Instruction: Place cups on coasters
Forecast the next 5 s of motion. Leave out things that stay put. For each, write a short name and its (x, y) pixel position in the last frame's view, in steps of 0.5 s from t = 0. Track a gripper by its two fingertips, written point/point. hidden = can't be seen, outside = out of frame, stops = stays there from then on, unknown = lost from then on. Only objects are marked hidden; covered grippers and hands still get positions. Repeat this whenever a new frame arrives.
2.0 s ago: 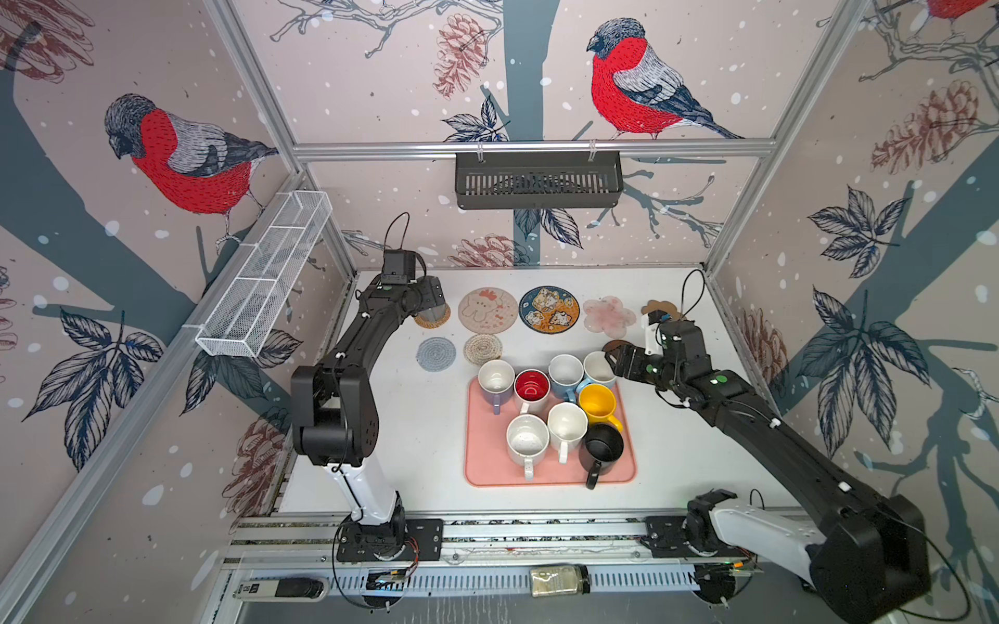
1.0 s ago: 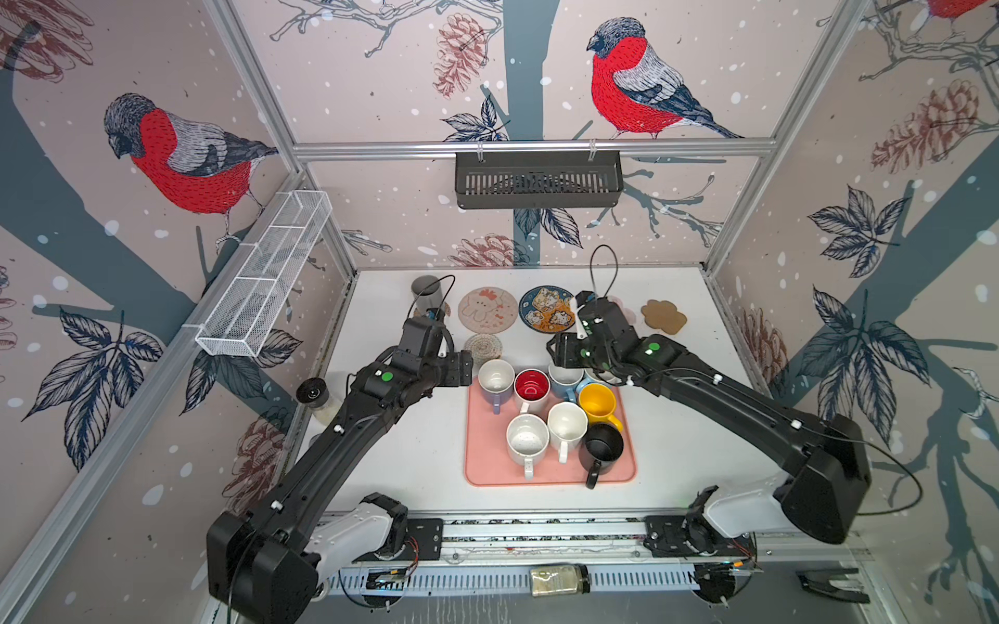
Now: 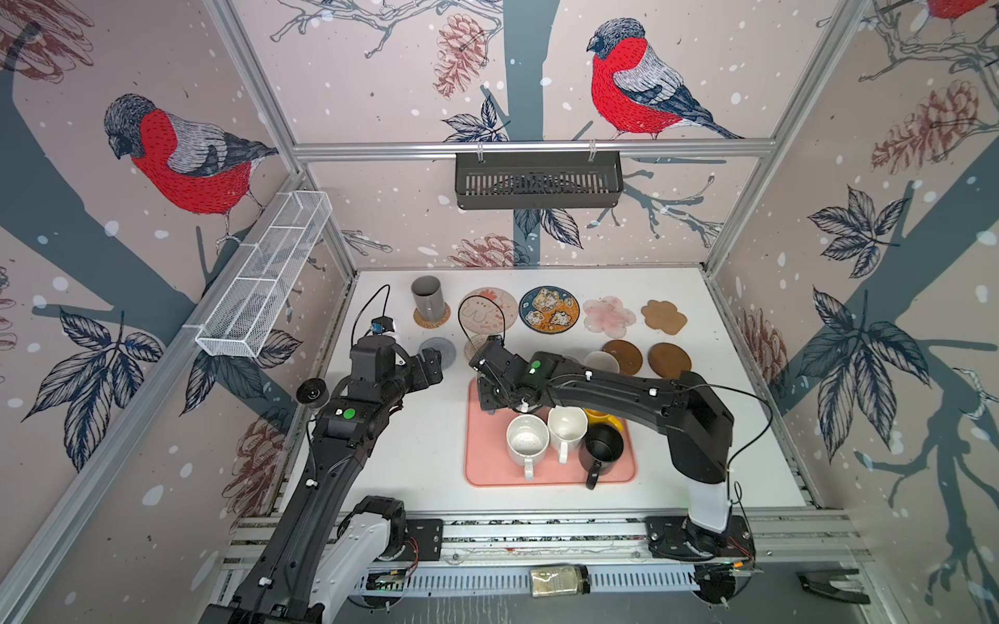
lavender mug with white interior: hidden (496, 382) hidden hidden hidden hidden hidden hidden (487, 303) stops
robot's right gripper: (481, 395)/(498, 392) (484, 393)/(504, 391) (485, 400)/(507, 399) (478, 399)/(500, 399) (486, 403)/(500, 403) (497, 404)/(502, 403) (491, 394)/(496, 393) (490, 348)/(495, 346) (493, 323)/(498, 322) stops

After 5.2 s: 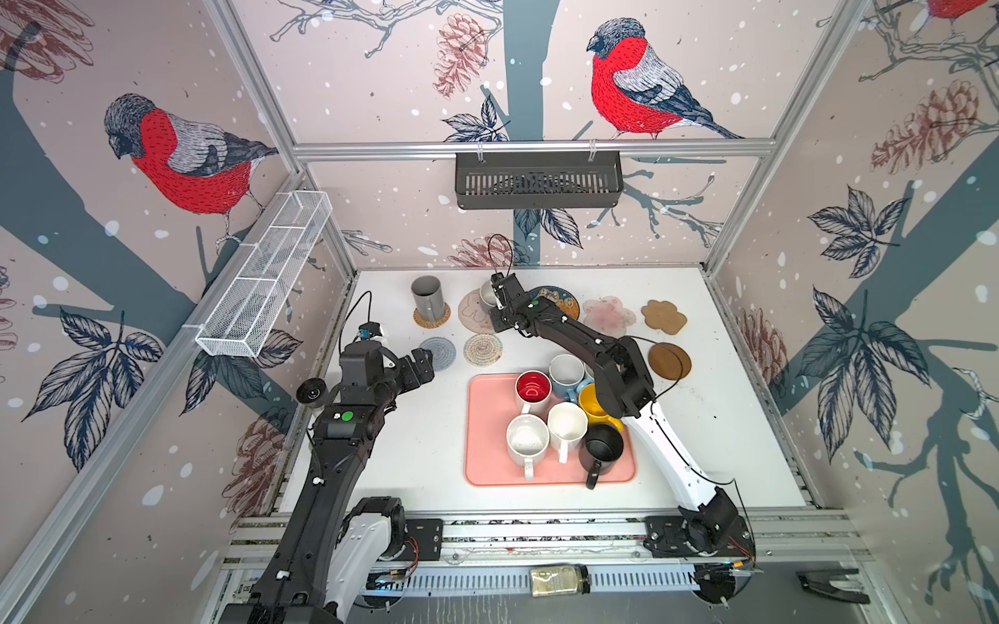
robot's left gripper: (394, 366)/(430, 353) (396, 366)/(431, 353) (396, 366)/(431, 353) (398, 366)/(434, 355) (416, 359)/(448, 354) (460, 363)/(486, 364) (475, 378)/(503, 382) (477, 377)/(505, 381) (476, 376)/(504, 380) (483, 379)/(504, 383) (494, 430)/(514, 436)
robot's right gripper: (495, 315)/(500, 314) (493, 318)/(497, 317) (487, 315)/(498, 311) (484, 306)/(507, 300) (488, 296)/(515, 288) (534, 312)/(550, 309) (583, 354)/(605, 353) (614, 396)/(625, 397) (608, 414)/(619, 415) (601, 394)/(619, 397) (594, 372)/(615, 376)

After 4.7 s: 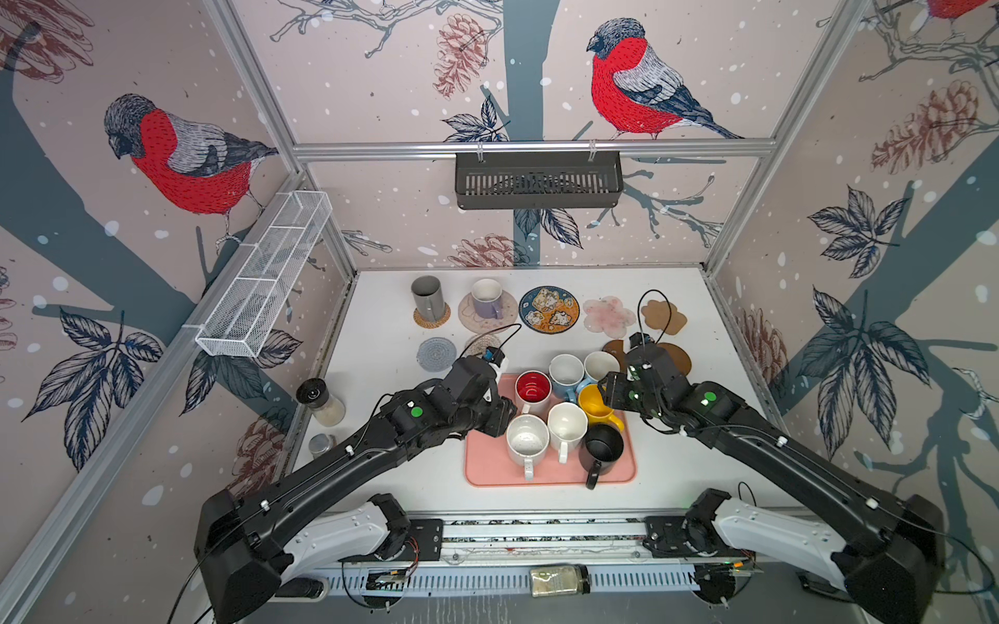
white speckled mug: (528, 441) (528, 441) (528, 441) hidden (533, 439) (528, 434) (506, 413) (468, 365) hidden hidden hidden
robot's left gripper: (496, 402)/(515, 409) (500, 449)/(524, 458) (509, 460)/(529, 466) (520, 465)/(540, 470) (516, 463)/(529, 466) (513, 457)/(521, 459) (497, 445)/(505, 446) (446, 381)/(454, 380) (423, 358)/(430, 357) stops
robot's right gripper: (599, 384)/(618, 388) (595, 366)/(617, 370) (612, 364)/(633, 369) (613, 365)/(633, 369) (613, 367)/(632, 371) (612, 367)/(632, 371) (611, 367)/(631, 371) (608, 366)/(627, 370) (604, 372)/(623, 375) stops

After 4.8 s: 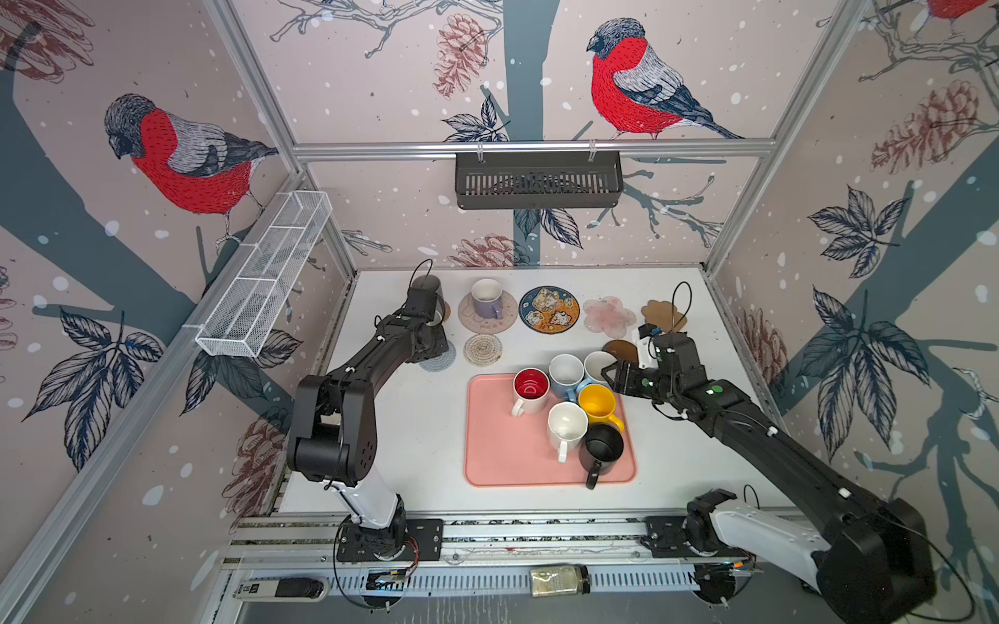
robot's left gripper: (428, 349)/(434, 347) (431, 356)/(437, 354) (432, 358)/(438, 356) (423, 354)/(442, 349) (407, 339)/(441, 332) (437, 340)/(466, 342) (489, 368)/(505, 376) (504, 381)/(520, 390) (505, 399)/(521, 408) (511, 401)/(520, 406) (509, 400)/(514, 402)

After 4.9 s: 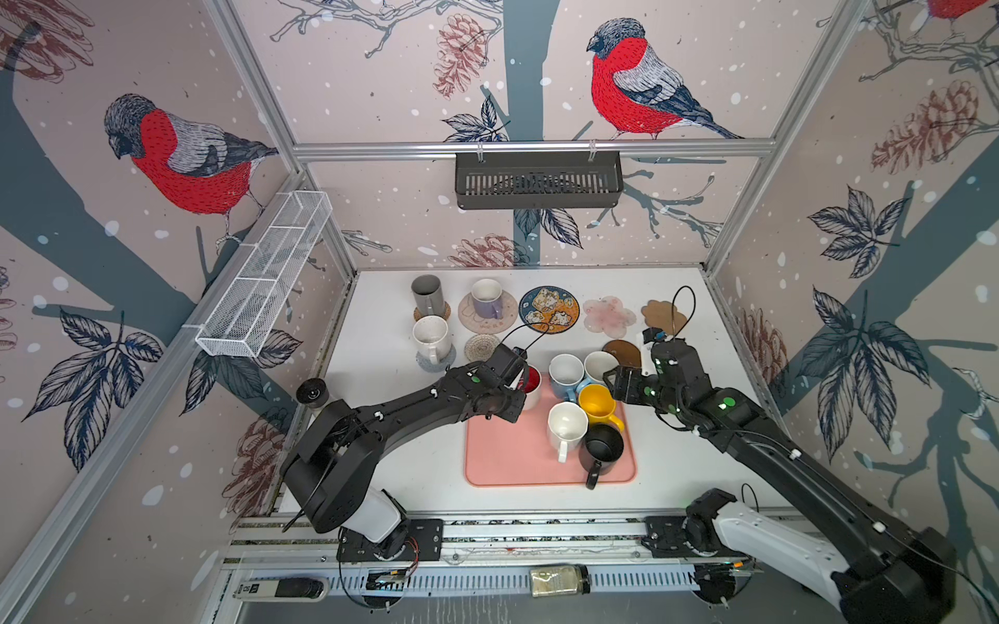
white mug with red interior: (524, 385) (507, 352) (490, 318) (489, 324) hidden hidden hidden hidden hidden (482, 340) (482, 340)
robot's left gripper: (511, 401)/(516, 404) (501, 362)/(508, 364) (479, 342)/(485, 343) (478, 341)/(484, 342) (477, 350)/(483, 351) (478, 350)/(484, 350) (478, 354)/(484, 354) (474, 353)/(489, 353) (461, 345)/(497, 344) (475, 348)/(513, 350) (483, 375)/(519, 380)
robot's right gripper: (605, 376)/(630, 379) (600, 368)/(625, 371) (585, 336)/(611, 339) (582, 331)/(608, 334) (583, 334)/(608, 336) (582, 336)/(607, 338) (582, 337)/(607, 340) (583, 338)/(608, 340) (588, 338)/(614, 340) (609, 368)/(619, 368) (615, 416)/(629, 416)

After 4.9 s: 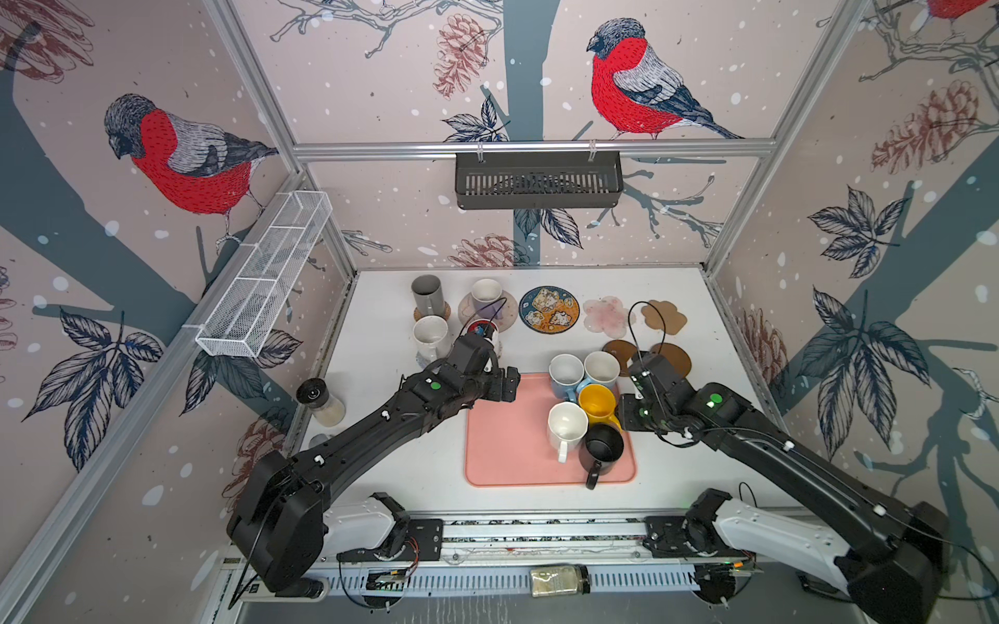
robot's left gripper: (483, 372)/(518, 377) (484, 377)/(519, 383) (485, 378)/(520, 383) (485, 378)/(520, 383) (487, 378)/(521, 383) (502, 365)/(533, 370) (536, 356)/(555, 360) (502, 361)/(534, 366) (465, 382)/(497, 381) (469, 388)/(500, 387) (472, 388)/(502, 388)
robot's right gripper: (615, 412)/(630, 412) (610, 420)/(628, 421) (610, 421)/(626, 421) (605, 419)/(618, 418) (603, 417)/(620, 416) (605, 407)/(624, 406) (601, 394)/(621, 393) (570, 379)/(587, 377) (548, 381)/(565, 381) (545, 388)/(565, 390) (546, 392)/(566, 394)

